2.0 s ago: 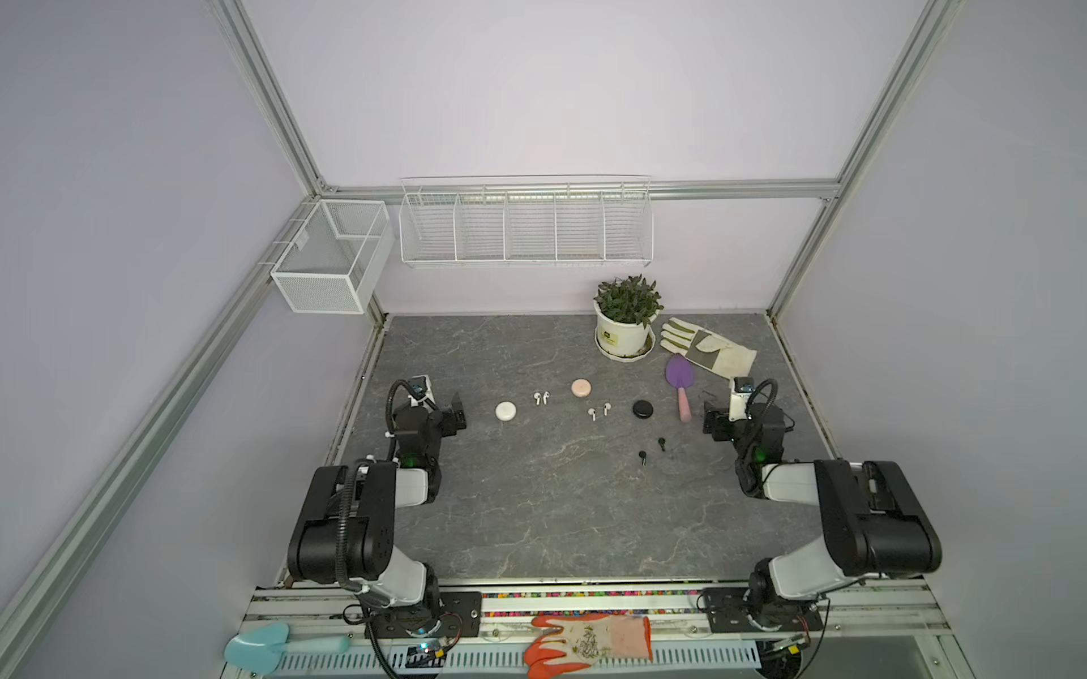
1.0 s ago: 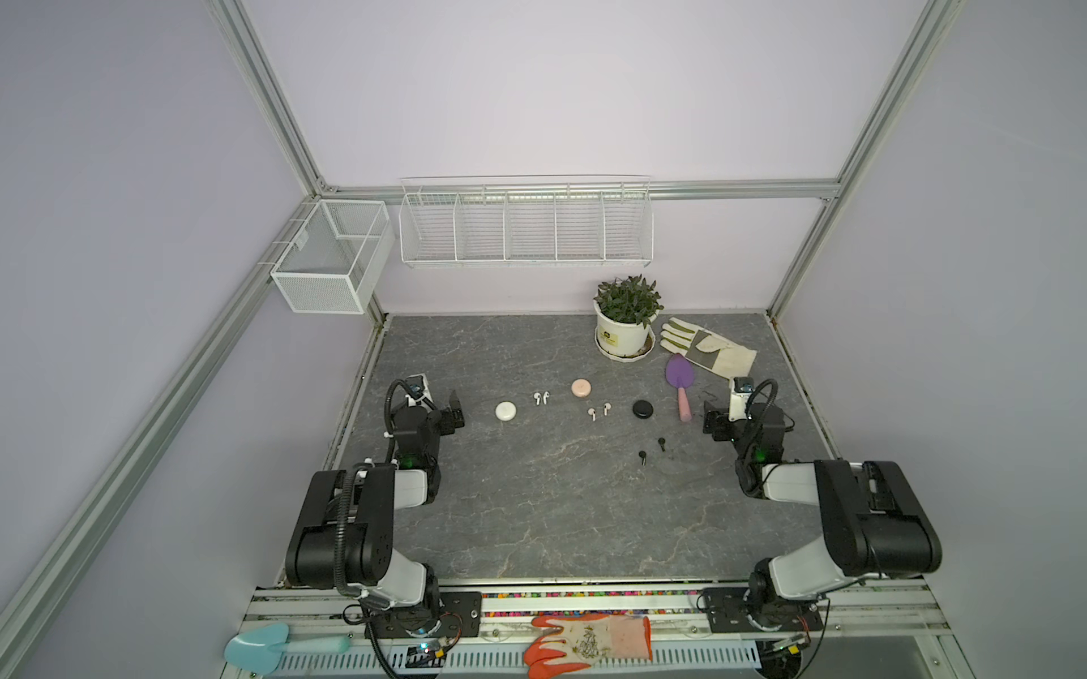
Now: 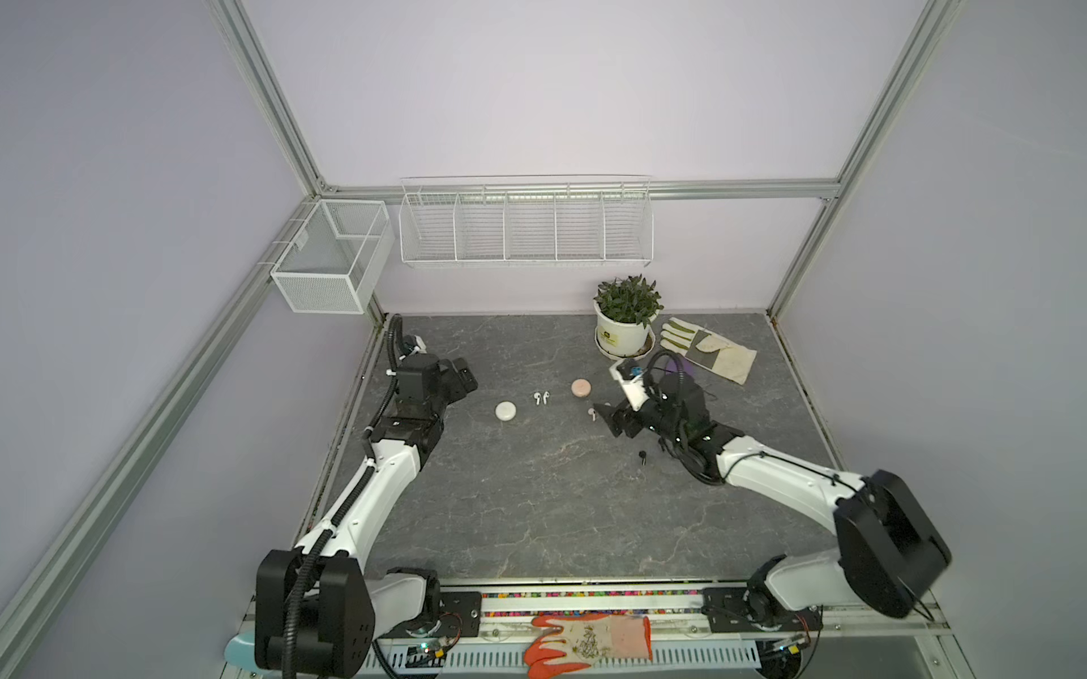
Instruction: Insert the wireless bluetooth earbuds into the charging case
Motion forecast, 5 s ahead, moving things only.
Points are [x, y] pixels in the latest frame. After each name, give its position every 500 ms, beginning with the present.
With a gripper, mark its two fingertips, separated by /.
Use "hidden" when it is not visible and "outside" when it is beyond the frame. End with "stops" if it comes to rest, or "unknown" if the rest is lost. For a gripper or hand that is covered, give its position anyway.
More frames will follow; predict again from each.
white round charging case: [504, 411] [504, 411] [504, 411] hidden hidden hidden hidden hidden [521, 445] [534, 455] [542, 452]
robot's left gripper: [424, 380]/[464, 363] [444, 425]/[477, 400] [449, 439]/[479, 411] [444, 440]/[473, 411] [443, 441]/[473, 411] [443, 439]/[472, 409] [443, 439]/[472, 409] [446, 445]/[474, 415] [463, 457]/[487, 430] [506, 462]/[524, 445] [526, 456]/[538, 445]
robot's right gripper: [595, 405]/[621, 383] [506, 419]/[532, 396] [500, 411]/[534, 397] [497, 411]/[530, 397] [493, 415]/[522, 401] [497, 418]/[518, 407] [497, 417]/[515, 407] [500, 427]/[515, 416] [519, 456]/[529, 440] [532, 467]/[539, 448] [541, 462]/[547, 443]

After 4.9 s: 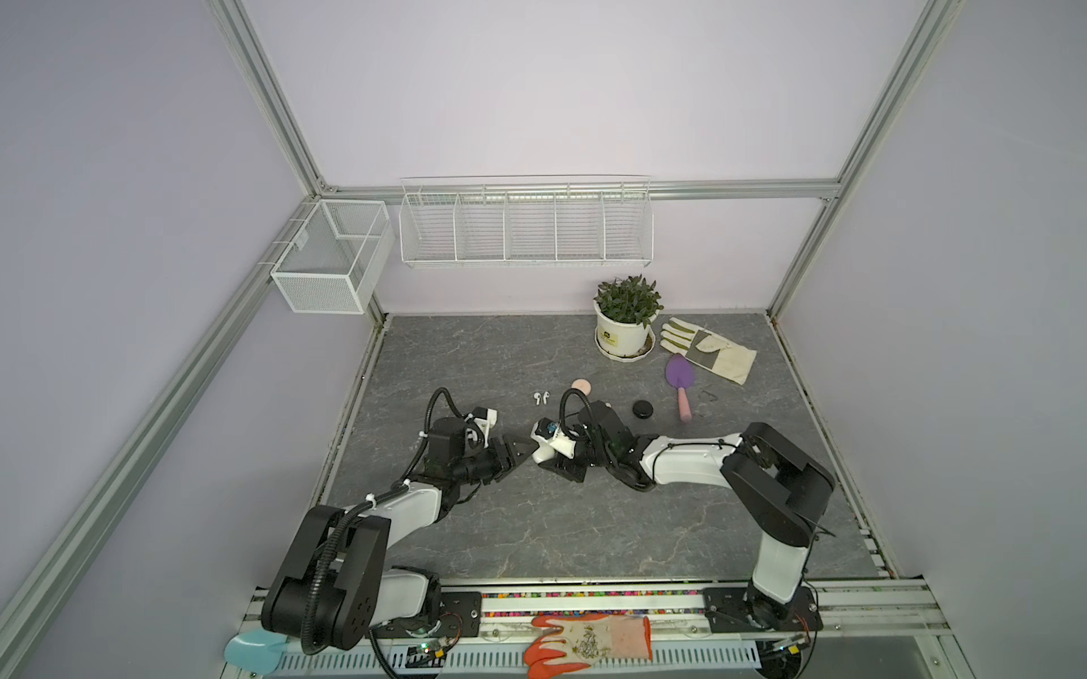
white round charging case: [542, 453] [542, 445] [542, 445] [543, 438] [545, 428] [550, 414] [550, 411] [550, 412] [557, 418] [579, 424] [577, 428]
robot's left gripper: [525, 457]/[537, 446] [533, 457]/[543, 450] [538, 453]/[543, 450] [539, 452]/[542, 450] [541, 432]/[544, 432] [547, 422]/[549, 425] [548, 421]/[550, 423] [549, 420]/[551, 423] [550, 425]/[556, 433] [567, 434]/[574, 448] [569, 433]/[576, 448]
robot's right gripper: [540, 464]/[547, 445] [540, 457]/[546, 437] [539, 457]/[545, 438] [540, 458]/[547, 436] [565, 432]/[575, 409] [561, 420]/[567, 407] [555, 419]/[557, 411] [555, 416]/[556, 411] [564, 420]/[565, 415] [585, 426]/[586, 421] [584, 431]/[585, 425]

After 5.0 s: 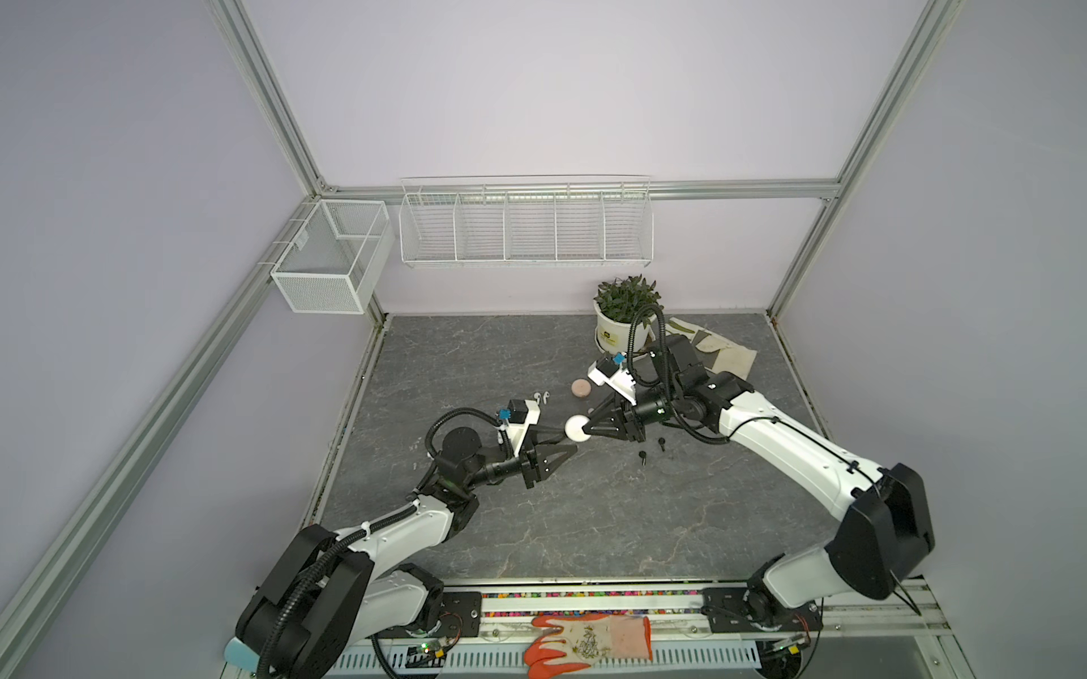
robot's right gripper: [584, 431]/[585, 425] [579, 436]/[579, 431] [579, 436]/[579, 430] [578, 435]/[578, 430] [575, 438]/[576, 433] [574, 443]/[576, 427] [585, 444]/[587, 410] [575, 437]/[577, 405] stops

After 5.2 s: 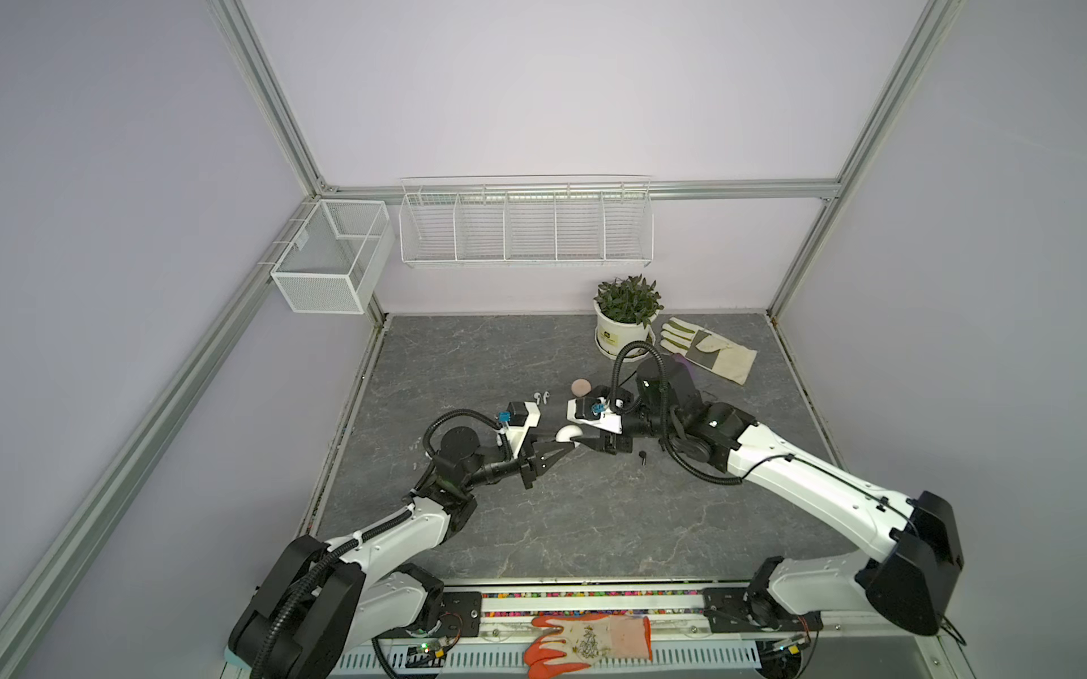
white round charging case: [569, 435] [569, 435] [569, 435] [569, 435] [570, 435] [563, 432] [550, 428] [539, 421] [527, 412] [516, 404] [516, 404]
robot's left gripper: [569, 437]/[572, 444] [569, 437]/[572, 444] [569, 436]/[572, 444] [569, 437]/[572, 444] [569, 438]/[573, 445] [568, 439]/[572, 447] [556, 434]/[561, 441] [523, 407]/[529, 410] stops
robot's right gripper: [572, 438]/[574, 403] [571, 437]/[574, 400] [571, 436]/[575, 398] [571, 433]/[576, 394] [569, 427]/[577, 384] [561, 416]/[570, 375] [564, 391]/[586, 359] [559, 372]/[583, 360] [549, 382]/[566, 377] [532, 384]/[544, 380] [529, 390]/[541, 386]

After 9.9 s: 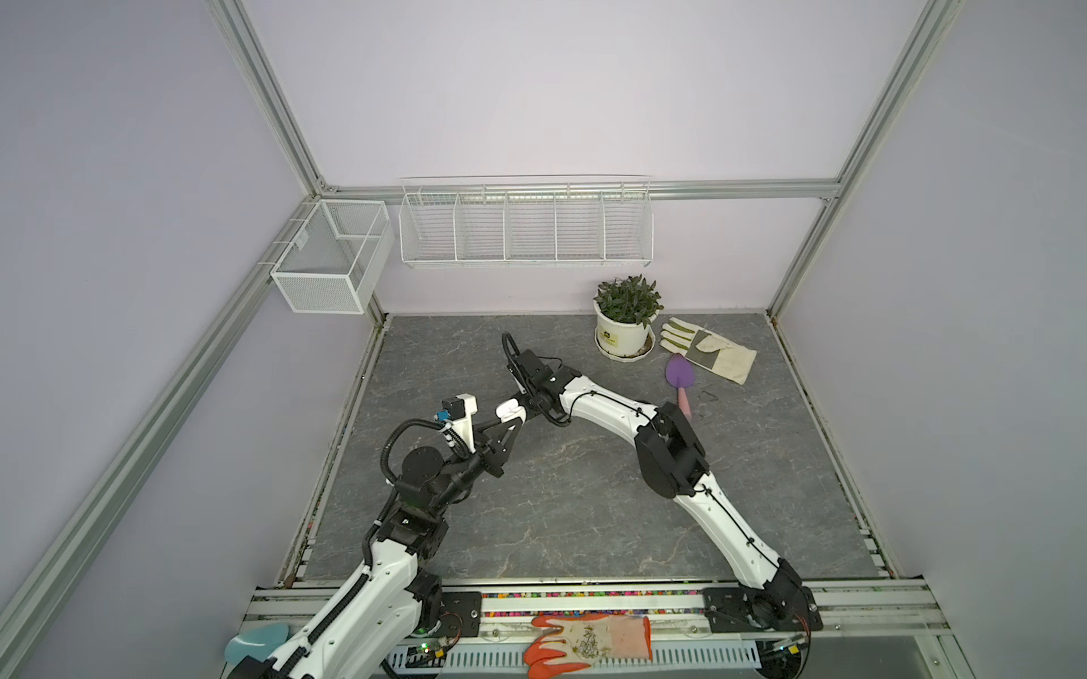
robot's right gripper: [524, 405]/[532, 401] [528, 410]/[533, 407] [547, 436]/[552, 432] [556, 460]/[562, 455] stops

